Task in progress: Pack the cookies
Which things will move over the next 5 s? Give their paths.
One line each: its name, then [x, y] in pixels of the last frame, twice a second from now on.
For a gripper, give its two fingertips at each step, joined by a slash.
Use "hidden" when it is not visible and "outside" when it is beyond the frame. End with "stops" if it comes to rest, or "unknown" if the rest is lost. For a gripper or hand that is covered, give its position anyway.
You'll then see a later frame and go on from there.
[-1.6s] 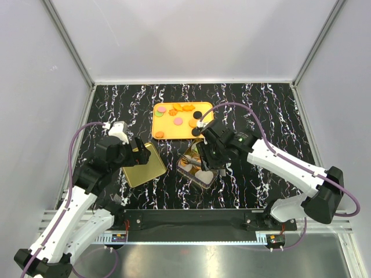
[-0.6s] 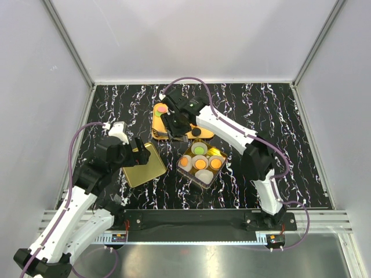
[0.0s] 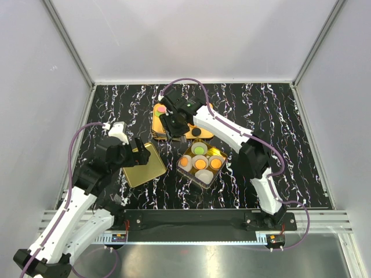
round orange cookie: [159, 134] [160, 134] [160, 133] [161, 132] [168, 126] [174, 120] [198, 139] [204, 163] [205, 172] [205, 175] [206, 177]
metal tongs: [169, 137] [170, 137] [172, 137] [174, 137] [179, 131] [188, 126] [214, 148] [222, 171] [224, 180] [222, 180] [225, 165]
robot's right gripper: [169, 139]/[177, 136] [171, 139]/[178, 136] [172, 140]/[179, 137] [173, 140]/[180, 137] [178, 133]/[184, 131] [188, 129]/[194, 127] [216, 153]/[222, 151] [223, 174]/[229, 172] [223, 182]/[230, 180] [221, 183]/[229, 181] [220, 183]/[229, 180]

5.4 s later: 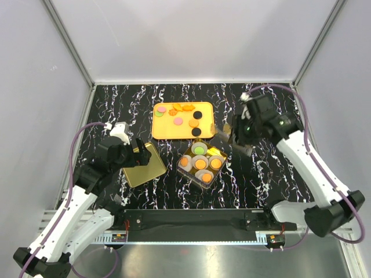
metal tongs: [232, 141] [242, 118] [241, 131] [237, 128] stops
Santa tin lid with gold underside: [144, 165] [144, 165] [144, 165] [144, 165] [144, 165] [144, 165] [144, 165] [142, 159] [144, 155] [148, 151] [151, 148]
robot's left gripper: [131, 154]/[150, 153] [131, 154]/[150, 153] [131, 154]/[150, 153] [134, 157]/[153, 156] [139, 159]/[155, 154] [123, 166]/[138, 154] [117, 185]/[128, 173] [127, 171]/[127, 171] [127, 166]/[127, 166] [128, 162]/[128, 162] [133, 158]/[133, 158]
robot's right gripper: [229, 143]/[239, 143] [239, 118]/[248, 121] [236, 122]/[247, 125] [234, 123]/[249, 127] [224, 116]/[241, 119] [209, 130]/[225, 130] [200, 137]/[215, 136] [197, 139]/[211, 138] [176, 134]/[189, 131] [164, 139]/[175, 137] [159, 138]/[168, 137]

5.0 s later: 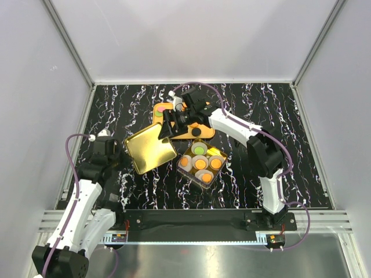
Santa tin lid with gold underside: [151, 148] [154, 143] [157, 138] [164, 129] [165, 130] [166, 132] [168, 131] [172, 124] [180, 130] stops
robot's left gripper: [132, 158]/[132, 158] [134, 156]/[138, 154] [139, 136]/[159, 136] [160, 141]/[179, 154] [163, 136]/[177, 149] [162, 137]/[170, 144] [167, 140]/[169, 141] [171, 136]/[173, 137] [179, 134]/[180, 135] stops
robot's right gripper: [159, 138]/[169, 137] [161, 135]/[163, 135] [165, 125]/[167, 126] [175, 120]/[176, 120] [176, 123]/[177, 124] [176, 123]/[177, 124] [175, 119]/[182, 123] [208, 96]/[219, 103] [224, 145]/[234, 150] [225, 155]/[234, 159] [225, 157]/[231, 160]

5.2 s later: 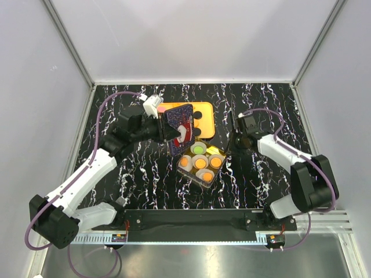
round orange cookie: [207, 177] [206, 169] [204, 168] [203, 169] [202, 170] hidden hidden hidden hidden hidden hidden
Santa tin lid with gold underside: [180, 130] [181, 137] [183, 142] [184, 147] [187, 150] [191, 151] [192, 151] [194, 152] [195, 153] stops
gold cookie tin with paper cups: [202, 163] [198, 157] [194, 158] [191, 159] [190, 160] stops
robot's left gripper: [179, 133]/[180, 133] [179, 139]/[181, 139] [181, 143]/[182, 143] [182, 148]/[183, 148] [181, 149]/[181, 149] [186, 151]/[186, 151] [187, 150]/[187, 149] [188, 150]/[189, 149] [189, 152]/[189, 151] [189, 153]/[189, 153] [186, 155]/[187, 153]
robot's right gripper: [225, 153]/[228, 154] [222, 143]/[222, 143] [216, 139]/[216, 139] [208, 142]/[208, 142] [203, 134]/[211, 132] [208, 137]/[222, 138] [202, 143]/[216, 146] [200, 140]/[213, 143] [198, 143]/[211, 147] [198, 146]/[210, 150] [198, 148]/[210, 152]

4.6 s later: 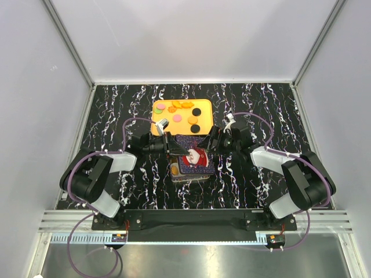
robot's left gripper: [189, 153]/[189, 153] [185, 156]/[186, 154] [177, 155]/[180, 153] [172, 158]/[176, 155] [164, 157]/[174, 152] [168, 162]/[179, 157] [173, 164]/[185, 159] [174, 164]/[186, 160] [174, 167]/[184, 163] [176, 167]/[184, 163] [178, 166]/[186, 163]

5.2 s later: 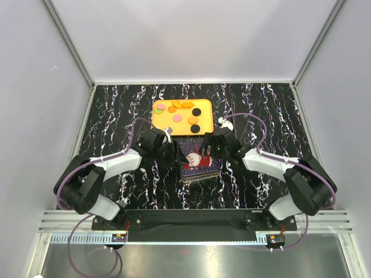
Santa tin lid with gold underside: [198, 158] [197, 157] [192, 158] [189, 159] [189, 159] [191, 159] [193, 158] [193, 158] [192, 158] stops
gold cookie tin with paper cups: [198, 162] [197, 161] [192, 162] [189, 164] [190, 164] [192, 163] [194, 162] [194, 162] [192, 162] stops
robot's left gripper: [179, 165]/[188, 163] [178, 162]/[186, 161] [169, 160]/[183, 157] [166, 174]/[179, 170] [175, 177]/[183, 173] [177, 177]/[185, 173] [178, 175]/[186, 173] [178, 173]/[187, 172] [175, 166]/[183, 165] [165, 170]/[178, 167] [170, 174]/[180, 168]
robot's right gripper: [200, 151]/[214, 152] [201, 151]/[214, 153] [195, 154]/[209, 156] [194, 154]/[207, 157] [195, 152]/[209, 155] [196, 150]/[209, 153] [197, 149]/[210, 152] [199, 150]/[211, 153] [201, 159]/[214, 164] [196, 163]/[209, 168] [196, 164]/[209, 168]

